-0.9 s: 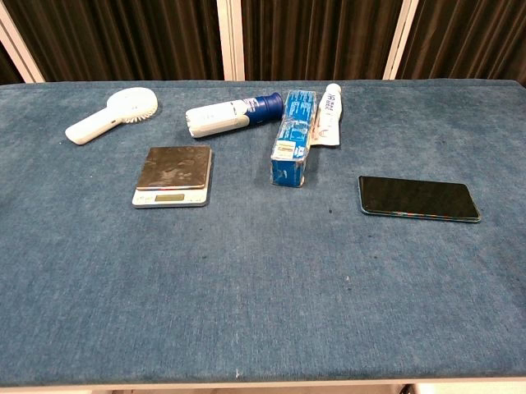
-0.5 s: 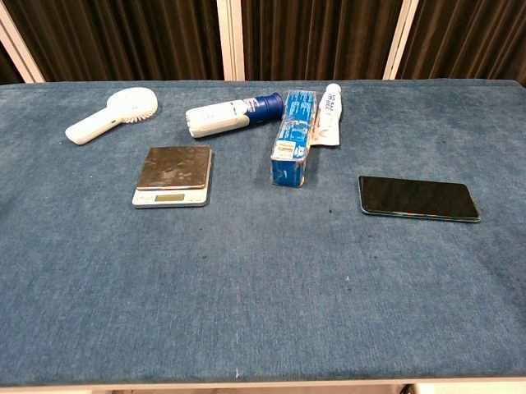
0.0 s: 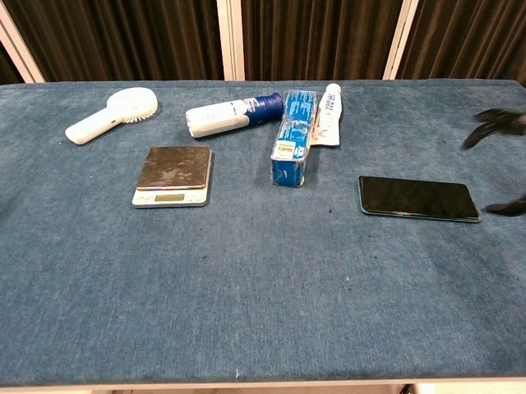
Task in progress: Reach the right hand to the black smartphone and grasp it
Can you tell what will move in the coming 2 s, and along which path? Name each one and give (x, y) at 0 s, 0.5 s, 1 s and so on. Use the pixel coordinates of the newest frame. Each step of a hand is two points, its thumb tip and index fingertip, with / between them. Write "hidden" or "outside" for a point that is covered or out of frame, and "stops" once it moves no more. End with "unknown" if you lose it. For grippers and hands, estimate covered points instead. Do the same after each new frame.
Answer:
black smartphone with teal back: (418, 199) (418, 199) (418, 198) (421, 189) (419, 168)
right robot hand: (487, 209)/(464, 147) (434, 224)/(418, 176) (426, 222)/(414, 178) (431, 207)/(414, 180) (435, 172)/(419, 153)

